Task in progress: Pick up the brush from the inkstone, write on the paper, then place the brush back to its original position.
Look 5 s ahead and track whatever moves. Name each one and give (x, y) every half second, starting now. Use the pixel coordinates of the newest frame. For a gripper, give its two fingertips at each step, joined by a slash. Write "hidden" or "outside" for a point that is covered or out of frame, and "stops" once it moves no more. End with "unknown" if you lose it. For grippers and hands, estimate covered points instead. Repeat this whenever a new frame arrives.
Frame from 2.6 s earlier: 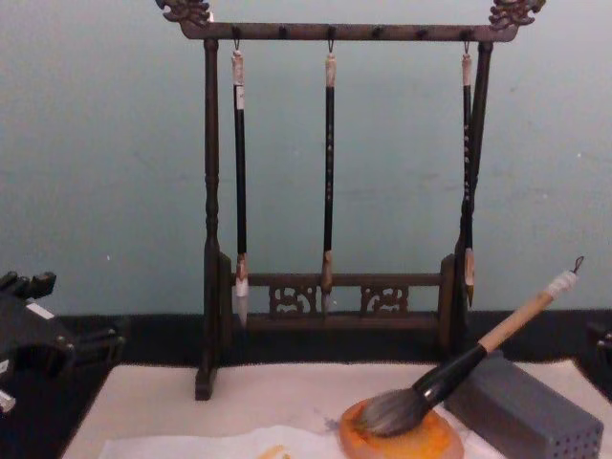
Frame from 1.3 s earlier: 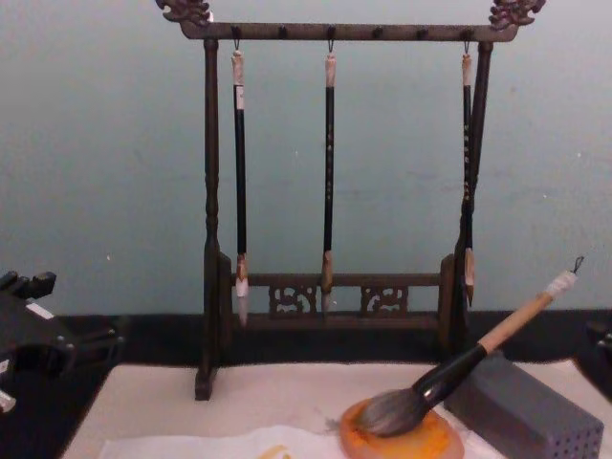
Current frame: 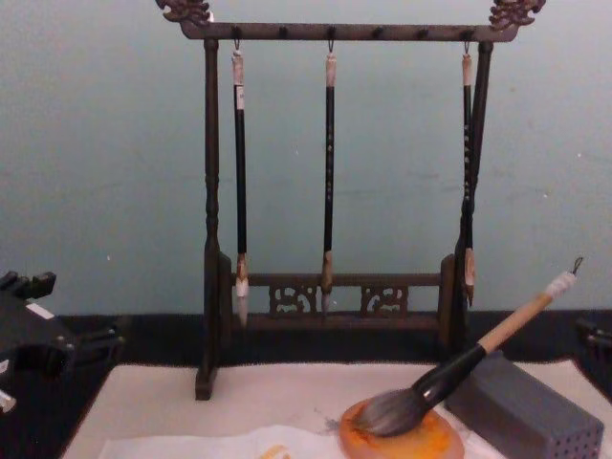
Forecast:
robot's right gripper: (581, 323)/outside (563, 314)/outside (550, 290)/(600, 332) (539, 271)/(579, 325) (521, 276)/(560, 329) (511, 280)/(550, 331) (507, 280)/(546, 330) (505, 275)/(544, 325) (507, 278)/(542, 323) (516, 290)/(533, 312) (523, 297)/(530, 307)

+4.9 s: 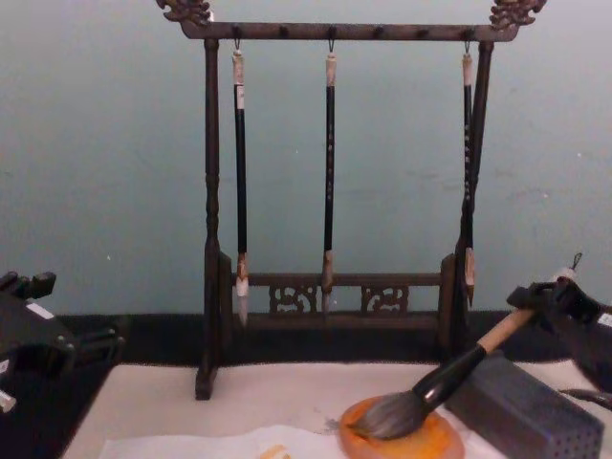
large calligraphy brush: (458, 360) (457, 355) (451, 324) (433, 308) (393, 305) (338, 304) (286, 314) (246, 330) (238, 359) (244, 372) (254, 363)
robot's right gripper: (523, 297)/(530, 307) (523, 296)/(530, 306) (510, 246)/(517, 256) (476, 206)/(485, 212) (420, 189)/(431, 191) (352, 178)/(363, 178) (288, 191)/(300, 191) (245, 206)/(257, 206) (234, 236)/(246, 235) (238, 252)/(250, 250) (249, 245)/(261, 244)

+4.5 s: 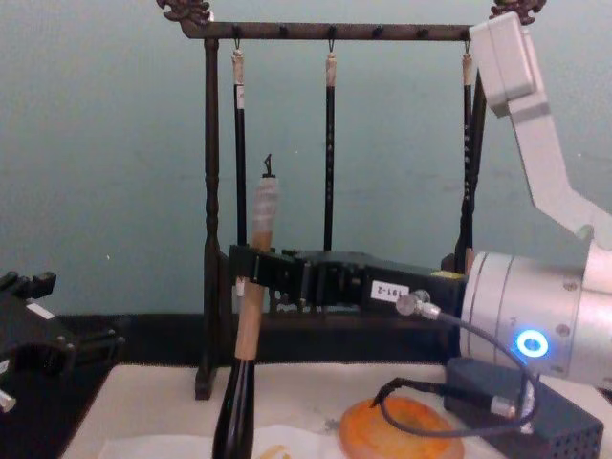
large calligraphy brush: (244, 372) (254, 363) (275, 355) (294, 348) (315, 338) (346, 313) (377, 289) (410, 273) (451, 292) (458, 310) (458, 327)
robot's right gripper: (238, 252)/(250, 250) (249, 245)/(261, 244) (270, 241)/(282, 239) (291, 236)/(302, 235) (310, 232)/(321, 230) (321, 223)/(333, 222) (362, 173)/(374, 175) (451, 169)/(461, 174) (504, 199)/(513, 206) (525, 225)/(533, 233) (521, 247)/(528, 256)

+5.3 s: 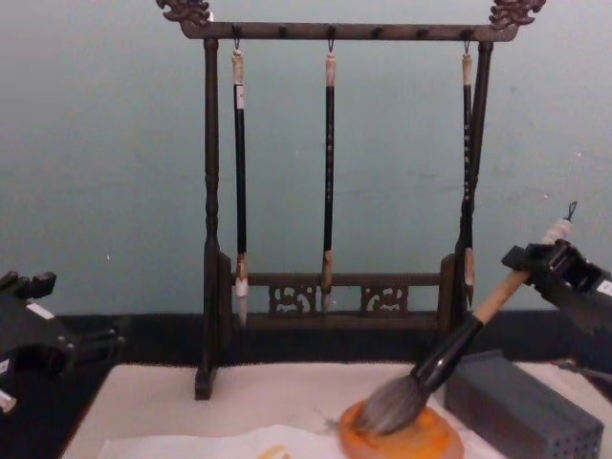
large calligraphy brush: (457, 338) (459, 340) (462, 340) (463, 345) (464, 350) (465, 352) stops
robot's right gripper: (518, 256)/(526, 265) (520, 264)/(527, 274) (525, 261)/(533, 271) (527, 267)/(535, 277) (530, 276)/(537, 286) (530, 277)/(537, 287) (520, 266)/(542, 295) (512, 255)/(551, 306) (512, 255)/(552, 307) (536, 260)/(575, 314) (565, 258)/outside

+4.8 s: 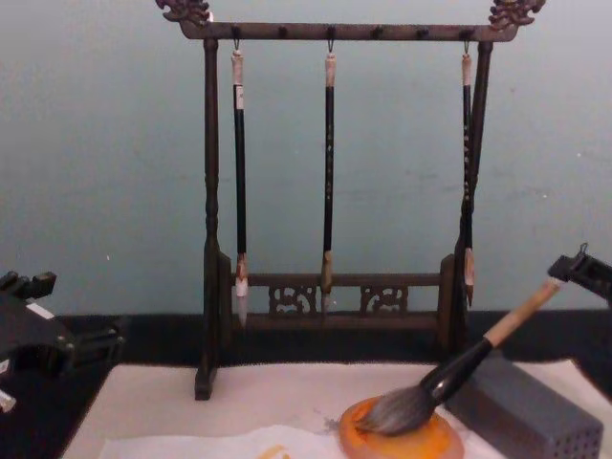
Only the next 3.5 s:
robot's right gripper: (560, 266)/(601, 321) (553, 253)/outside (526, 303)/(608, 283) (524, 315)/(606, 294) stops

